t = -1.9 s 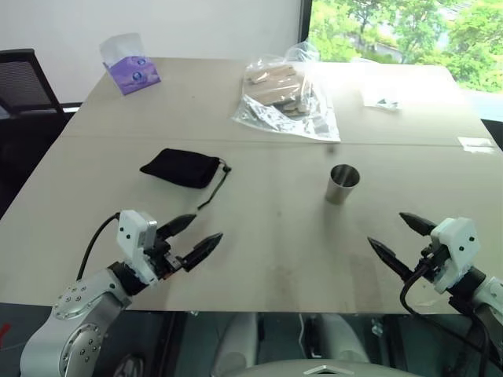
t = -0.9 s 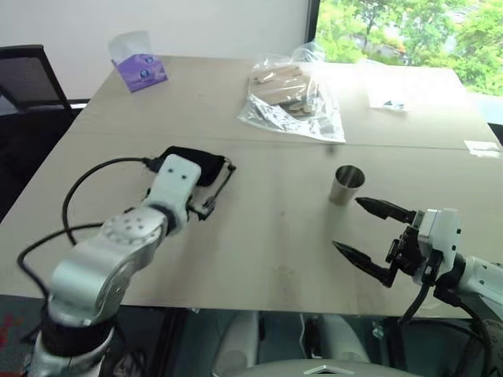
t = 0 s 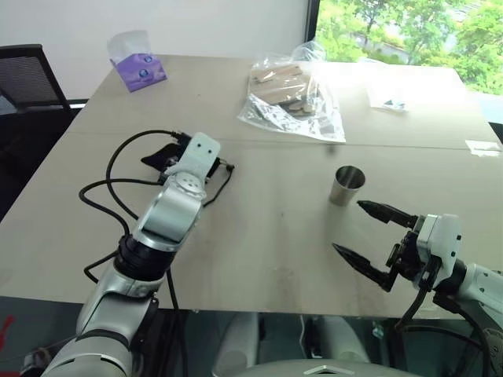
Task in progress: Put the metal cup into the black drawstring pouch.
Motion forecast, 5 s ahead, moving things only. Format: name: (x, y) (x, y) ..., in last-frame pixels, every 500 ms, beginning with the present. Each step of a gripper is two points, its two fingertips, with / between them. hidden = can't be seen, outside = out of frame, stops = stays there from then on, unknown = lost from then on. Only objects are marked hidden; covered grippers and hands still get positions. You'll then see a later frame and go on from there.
black drawstring pouch: (183, 163) (174, 172) (163, 185) (162, 185) (161, 183) (196, 189) (218, 193) (226, 196) (228, 192) (229, 186) (231, 180)
metal cup: (343, 185) (343, 185) (343, 185) (343, 185) (343, 185) (343, 185) (343, 185) (343, 185) (342, 182) (306, 188) (271, 193)
left gripper: (196, 164)/(208, 171) (172, 163)/(198, 188) (160, 172)/(186, 201) (168, 173)/(185, 190) (167, 170)/(187, 190) (195, 190)/(205, 198) (220, 199)/(224, 204) (227, 203)/(230, 207) (232, 197)/(235, 202) (233, 190)/(236, 195) (234, 183)/(236, 188)
right gripper: (357, 202)/(332, 243) (354, 201)/(330, 243) (346, 201)/(325, 247) (342, 195)/(321, 242) (341, 191)/(318, 237) (353, 176)/(327, 214) (364, 155)/(337, 184) (357, 160)/(343, 177) (351, 171)/(349, 179) (318, 178)/(315, 185) (285, 185)/(281, 192)

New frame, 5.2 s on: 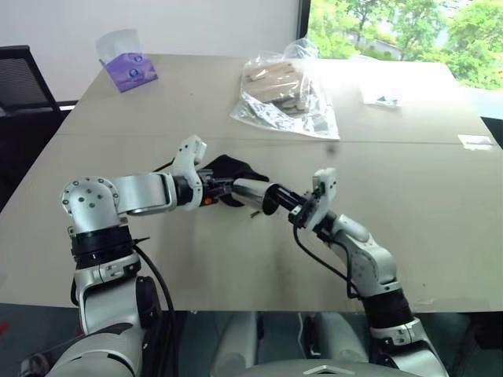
black drawstring pouch: (231, 177) (229, 175) (220, 179) (221, 181) (225, 174) (236, 161) (245, 156) (242, 157) (240, 158) (233, 165) (213, 190)
metal cup: (256, 196) (246, 205) (239, 198) (236, 196) (229, 191) hidden hidden hidden hidden (240, 165) hidden
left gripper: (235, 181)/(237, 185) (242, 189)/(244, 194) (239, 195)/(241, 200) (243, 191)/(245, 195) (251, 176)/(253, 181) (259, 161)/(261, 166) (266, 161)/(268, 166) (254, 155)/(256, 160) (243, 150)/(245, 155) (227, 155)/(230, 160) (202, 191)/(203, 196)
right gripper: (272, 188)/(268, 194) (256, 195)/(252, 201) (249, 190)/(245, 197) (245, 187)/(241, 193) (239, 178)/(235, 185) (241, 155)/(238, 161) (252, 148)/(247, 156) (268, 154)/(257, 168) (284, 160)/(268, 180) (294, 169)/(273, 195) (276, 189)/(260, 218)

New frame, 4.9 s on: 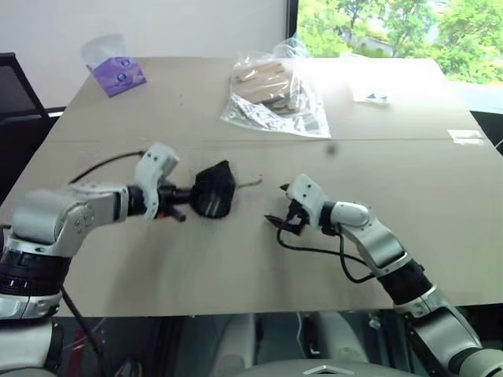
black drawstring pouch: (214, 190) (211, 192) (220, 184) (228, 177) (230, 170) (228, 161) (225, 152) (223, 148) (221, 146) (229, 148) (252, 155)
left gripper: (203, 192)/(204, 197) (198, 187)/(198, 191) (208, 168)/(210, 173) (217, 158)/(219, 162) (218, 150)/(220, 155) (215, 142)/(218, 146) (212, 134)/(215, 138) (208, 131)/(211, 134) (205, 128)/(208, 132) (207, 129)/(211, 133) (202, 139)/(210, 139)
right gripper: (280, 187)/(264, 216) (259, 195)/(246, 228) (241, 204)/(228, 229) (218, 208)/(208, 223) (229, 195)/(226, 200) (257, 165)/(255, 170) (286, 136)/(283, 141) (291, 128)/(288, 133) (291, 128)/(288, 133) (290, 103)/(286, 108) (277, 63)/(273, 69)

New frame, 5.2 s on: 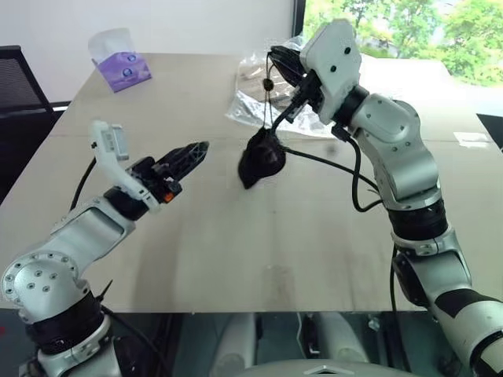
black drawstring pouch: (262, 158) (267, 153) (261, 153) (259, 154) (258, 158) (257, 159) (241, 154) (221, 147) (245, 159) (253, 150) (255, 151)
left gripper: (200, 143)/(209, 142) (217, 126)/(231, 130) (239, 104)/(258, 113) (253, 85)/(273, 96) (266, 79)/(276, 86) (266, 115)/(274, 120) (249, 120)/(257, 125) (229, 115)/(237, 120) (235, 156)/(255, 166) (210, 178)/(240, 190) (181, 198)/(213, 207)
right gripper: (272, 46)/(268, 53) (268, 44)/(264, 51) (263, 46)/(260, 53) (260, 48)/(257, 55) (257, 52)/(254, 59) (290, 44)/(287, 51) (322, 39)/(318, 46) (352, 36)/(347, 42) (372, 119)/(361, 129) (384, 166)/(362, 183) (397, 173)/(368, 190)

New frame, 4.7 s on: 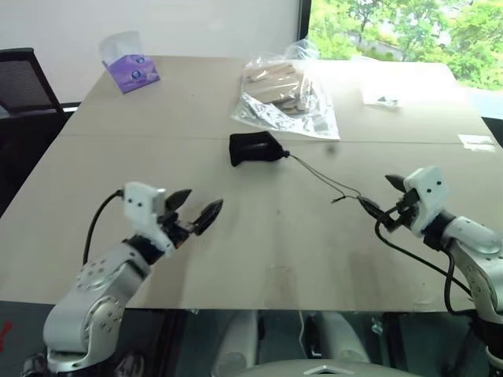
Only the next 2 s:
left gripper: (192, 189)/(223, 200) (174, 204)/(207, 212) (162, 202)/(196, 211) (165, 190)/(200, 201) (175, 187)/(209, 199)
right gripper: (385, 175)/(358, 197) (405, 172)/(374, 185) (411, 193)/(379, 213) (418, 205)/(386, 224) (422, 213)/(390, 231)

